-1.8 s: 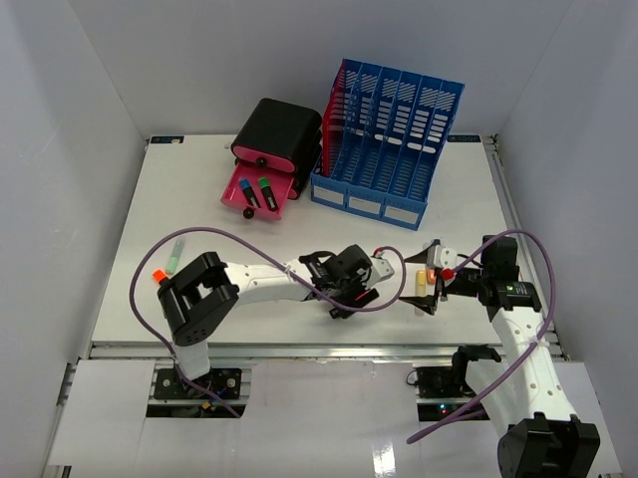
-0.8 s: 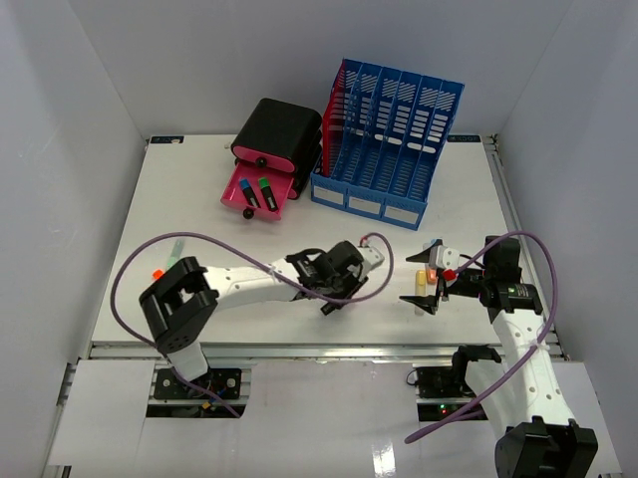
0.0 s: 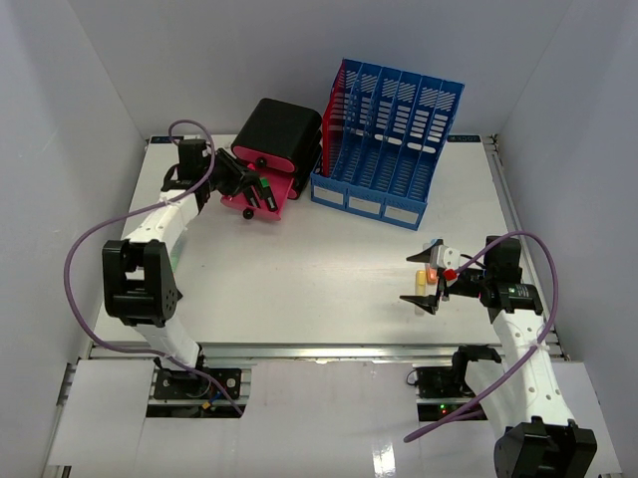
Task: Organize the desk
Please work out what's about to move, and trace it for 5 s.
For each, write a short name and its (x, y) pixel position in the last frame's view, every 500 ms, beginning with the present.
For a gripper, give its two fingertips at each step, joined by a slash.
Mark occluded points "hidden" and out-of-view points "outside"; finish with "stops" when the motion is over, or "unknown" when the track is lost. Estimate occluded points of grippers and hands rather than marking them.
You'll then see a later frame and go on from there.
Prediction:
black highlighter with orange cap: (167, 285) hidden hidden (167, 285) (167, 285) hidden hidden (167, 285) (167, 285) (169, 284) (184, 258)
robot's left gripper: (254, 181)/(259, 174) (250, 172)/(254, 164) (246, 180)/(254, 169) (246, 181)/(257, 168) (221, 167)/(239, 156) (230, 237)/(247, 222) (220, 253)/(240, 234) (165, 290)/(185, 265) (159, 295)/(175, 275) (164, 286)/(170, 279) (175, 262)/(180, 254)
robot's right gripper: (399, 295)/(406, 259) (399, 295)/(405, 259) (399, 295)/(405, 259) (399, 294)/(406, 259) (398, 296)/(404, 261) (398, 295)/(404, 262) (403, 294)/(412, 264) (405, 292)/(415, 262) (407, 290)/(419, 260) stops

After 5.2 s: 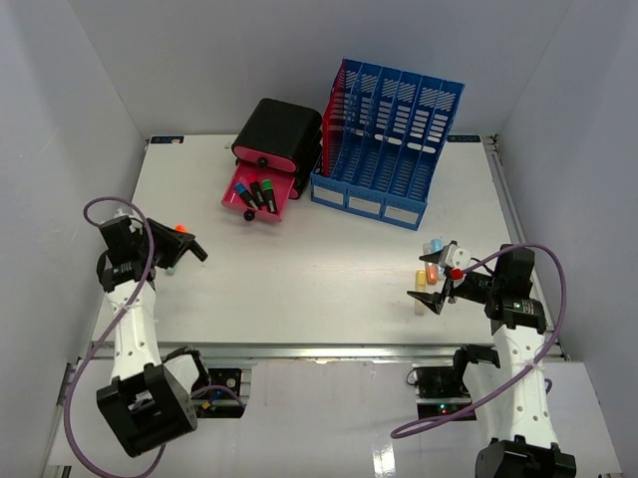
black highlighter with orange cap: (191, 243) (246, 198) (257, 195) (268, 192) (278, 189) (279, 191) (279, 191) (279, 191) (279, 191) (282, 186) hidden
black highlighter with green cap: (269, 196) (269, 196) (269, 197) (268, 198) (268, 198) (268, 198) (268, 198) (268, 198) (268, 198) (271, 192) (276, 181)
pink drawer with black knob: (257, 191) (257, 191) (257, 192) (257, 192) (257, 192) (256, 194) (256, 194) (256, 194) (256, 194) (260, 187) (266, 175)
robot's left gripper: (188, 244)/(193, 236) (249, 192)/(253, 186) (266, 187)/(270, 181) (273, 186)/(277, 179) (272, 184)/(279, 175) (269, 182)/(276, 175) (227, 208)/(228, 207) (243, 237)/(243, 236) (246, 225)/(247, 224) (251, 215)/(251, 214) (251, 190)/(251, 188)

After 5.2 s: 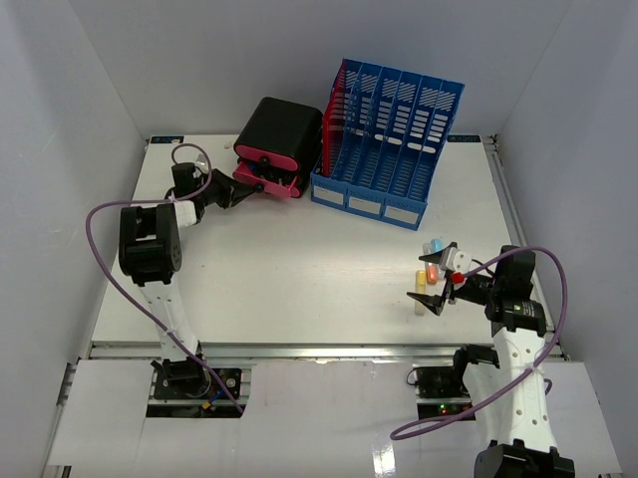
pink drawer with black knob: (269, 169) (273, 161) stops
pink drawer with black knob: (276, 172) (276, 172) (276, 172) (276, 172) (276, 172) (276, 172) (276, 172) (276, 174) (269, 195) (266, 200) (265, 202)
robot's left gripper: (253, 190)/(254, 188) (253, 175)/(254, 173) (255, 175)/(256, 173) (256, 170)/(256, 167) (254, 195)/(255, 189) (265, 200)/(266, 191) (268, 190)/(269, 181) (268, 190)/(269, 184) (259, 216)/(261, 209) (255, 229)/(261, 211) (240, 224)/(251, 211)
robot's right gripper: (406, 291)/(418, 258) (406, 291)/(418, 258) (406, 291)/(418, 258) (406, 291)/(418, 258) (406, 291)/(418, 258) (406, 291)/(418, 258) (406, 291)/(418, 258) (406, 291)/(418, 258) (406, 291)/(418, 258) (406, 291)/(418, 258) (414, 279)/(430, 252)

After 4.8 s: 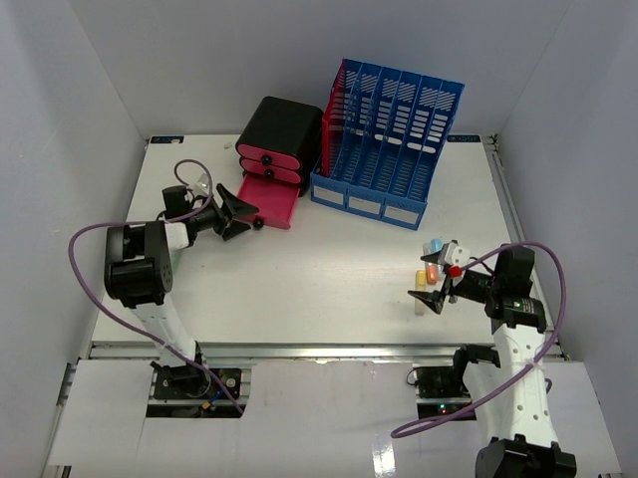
pastel blue highlighter: (439, 258) (439, 258) (439, 258) (439, 258) (439, 257) (416, 247) (330, 213) hidden hidden hidden hidden
robot's left gripper: (249, 225)/(257, 209) (213, 222)/(232, 212) (202, 243)/(225, 232) (200, 241)/(224, 231) (200, 241)/(224, 231) (199, 243)/(223, 232) (189, 249)/(214, 234) (183, 257)/(207, 239) (185, 260)/(209, 242) (174, 250)/(202, 237) (161, 257)/(190, 255)
robot's right gripper: (408, 289)/(420, 258) (434, 263)/(459, 247) (438, 265)/(456, 257) (434, 258)/(452, 253) (435, 260)/(447, 256) (441, 252)/(448, 249) (346, 226)/(349, 218) (261, 198)/(264, 191) (266, 200)/(275, 179) (306, 240)/(304, 209) (381, 295)/(378, 257)

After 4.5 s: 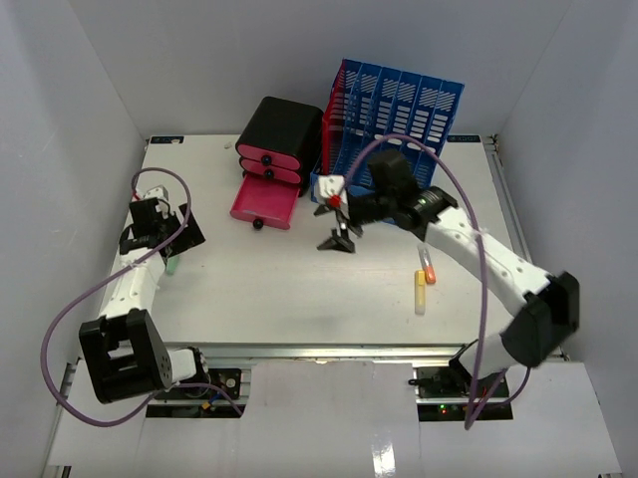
pastel green highlighter: (175, 255) (178, 255) (181, 255) (183, 255) (207, 225) (248, 193) (267, 190) (274, 194) (268, 199) (263, 204) (260, 207)
robot's left gripper: (173, 248)/(201, 236) (161, 255)/(190, 253) (170, 247)/(192, 247) (183, 247)/(188, 246) (204, 212)/(208, 208) (248, 183)/(250, 178) (258, 187)/(262, 177) (255, 191)/(262, 177) (199, 187)/(219, 174) (206, 220)/(231, 217) (208, 229)/(233, 229)
robot's right gripper: (315, 248)/(312, 216) (382, 295)/(379, 257) (386, 291)/(385, 253) (389, 287)/(389, 249) (391, 283)/(393, 246) (394, 280)/(397, 243) (395, 278)/(398, 242) (399, 274)/(403, 239) (407, 268)/(419, 241) (422, 269)/(442, 255) (417, 266)/(435, 257)

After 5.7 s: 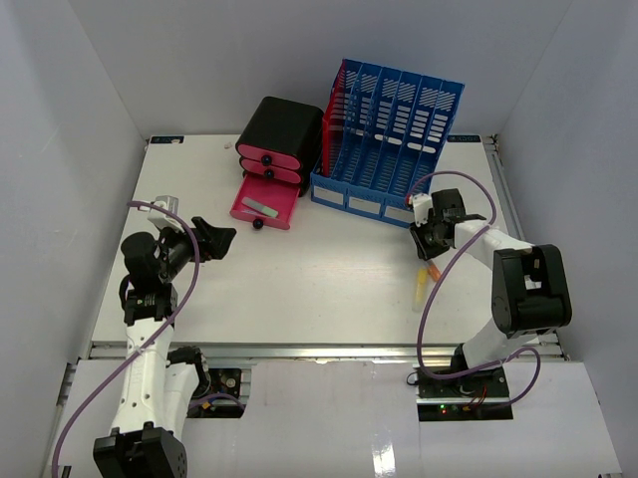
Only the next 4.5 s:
pastel orange highlighter: (428, 264) (415, 251) (319, 212) hidden hidden hidden (270, 204) stops
robot's left gripper: (208, 229)/(233, 229) (210, 229)/(235, 230) (210, 229)/(235, 230) (208, 227)/(234, 230) (211, 229)/(236, 229) (281, 257)/(298, 258) (398, 291)/(422, 298) (415, 288)/(435, 294) (408, 285)/(429, 290) (394, 290)/(418, 293)
robot's right gripper: (420, 256)/(426, 252) (400, 238)/(404, 232) (307, 210)/(309, 203) (259, 195)/(261, 189) (262, 200)/(270, 180) (384, 215)/(398, 194) (459, 246)/(479, 241) stops

